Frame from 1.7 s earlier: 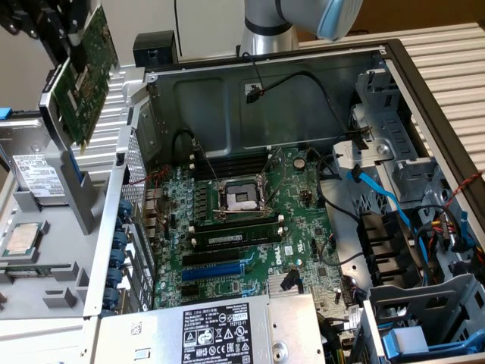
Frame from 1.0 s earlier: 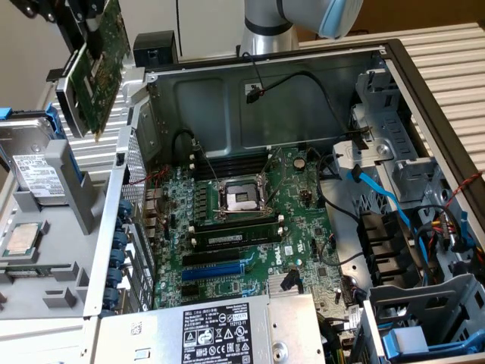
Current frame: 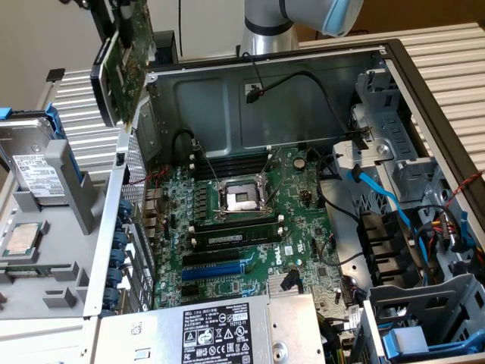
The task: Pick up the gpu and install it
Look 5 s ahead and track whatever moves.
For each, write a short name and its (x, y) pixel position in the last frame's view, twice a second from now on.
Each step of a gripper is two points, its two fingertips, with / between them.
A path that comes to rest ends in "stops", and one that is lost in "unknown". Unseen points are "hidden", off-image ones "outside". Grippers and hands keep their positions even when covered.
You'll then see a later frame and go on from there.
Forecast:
green and black graphics card: (124, 61) (144, 60) (163, 58) (183, 56) (204, 54) (223, 52) (227, 52) (235, 51) (248, 51) (261, 50) (271, 50)
black robot gripper: (114, 49)/(127, 47) (136, 47)/(148, 45) (157, 45)/(169, 43) (177, 42)/(189, 41) (196, 40)/(210, 39) (215, 39)/(230, 38) (219, 38)/(234, 37) (226, 38)/(242, 36) (239, 37)/(255, 36) (252, 36)/(268, 35) (260, 36)/(277, 35)

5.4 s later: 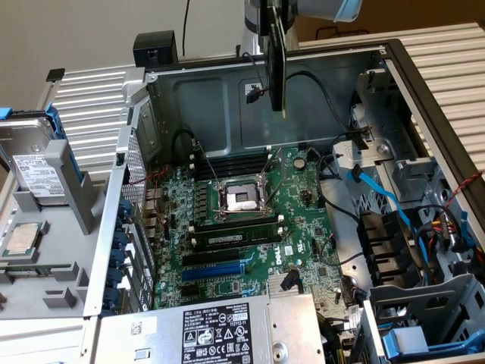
green and black graphics card: (277, 51) (280, 52) (283, 54) (284, 57) (284, 59) (283, 61) (282, 64) (281, 67) (279, 70) (278, 72) (277, 75)
black robot gripper: (265, 36)/(282, 35) (268, 38)/(284, 36) (271, 41)/(286, 38) (273, 44)/(287, 41) (273, 47)/(287, 43) (274, 51)/(287, 46) (275, 55)/(287, 49) (275, 58)/(286, 52) (276, 61)/(286, 55) (276, 65)/(285, 59) (276, 68)/(285, 62)

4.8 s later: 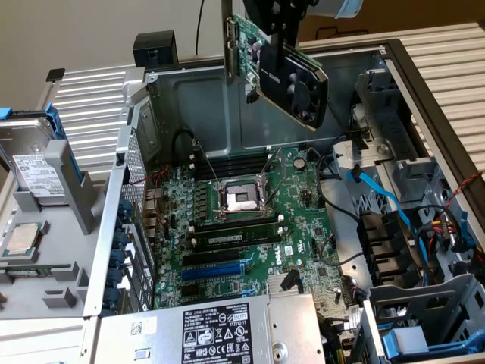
green and black graphics card: (277, 74) (276, 78) (275, 82) (275, 86) (274, 90) (273, 93) (272, 97) (271, 99) (269, 101) stops
black robot gripper: (276, 66)/(285, 60) (276, 71)/(284, 64) (276, 76)/(283, 69) (277, 80)/(282, 73) (276, 84)/(281, 77) (276, 87)/(280, 80) (276, 91)/(279, 83) (276, 92)/(278, 85) stops

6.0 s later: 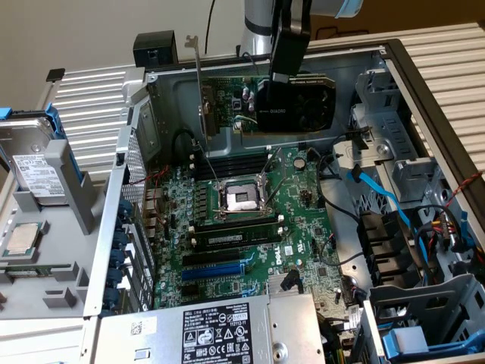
green and black graphics card: (268, 105) (263, 110) (258, 114) (253, 118) (248, 123) (244, 131) (241, 143) (238, 154) (235, 166) (234, 174) (233, 181)
black robot gripper: (278, 96)/(278, 89) (273, 101)/(273, 93) (268, 105)/(268, 98) (263, 110)/(263, 102) (258, 114)/(258, 107) (255, 124)/(255, 116) (252, 136)/(252, 129) (250, 149)/(250, 141) (248, 161)/(248, 154) (246, 170)/(246, 163) (246, 179)/(246, 171)

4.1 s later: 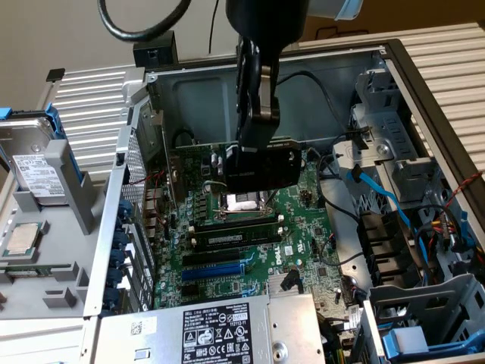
green and black graphics card: (234, 168) (234, 176) (233, 183) (233, 190) (232, 195) (229, 198) (226, 200) (224, 203) (220, 206) (216, 210) (215, 211)
black robot gripper: (247, 164)/(247, 156) (246, 172)/(246, 164) (245, 180)/(245, 173) (245, 188)/(245, 181) (243, 194)/(243, 187) (240, 197)/(240, 189) (237, 199)/(237, 192) (234, 202)/(234, 194) (231, 205)/(231, 197) (227, 209)/(227, 202) (226, 211)/(226, 203)

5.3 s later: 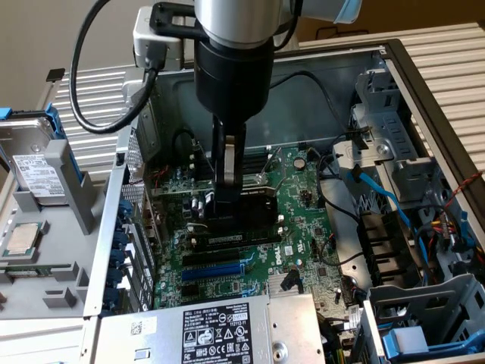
green and black graphics card: (214, 212) (213, 217) (211, 221) (209, 225) (208, 228) (207, 230) (206, 233) (205, 235) (204, 237) (203, 239) (202, 241)
black robot gripper: (225, 212)/(225, 204) (223, 216)/(223, 209) (221, 221)/(221, 213) (219, 226)/(219, 218) (217, 229)/(217, 221) (217, 232)/(217, 224) (216, 235)/(216, 227) (214, 237)/(214, 230) (213, 240)/(213, 232) (212, 242)/(212, 234) (210, 244)/(210, 237)

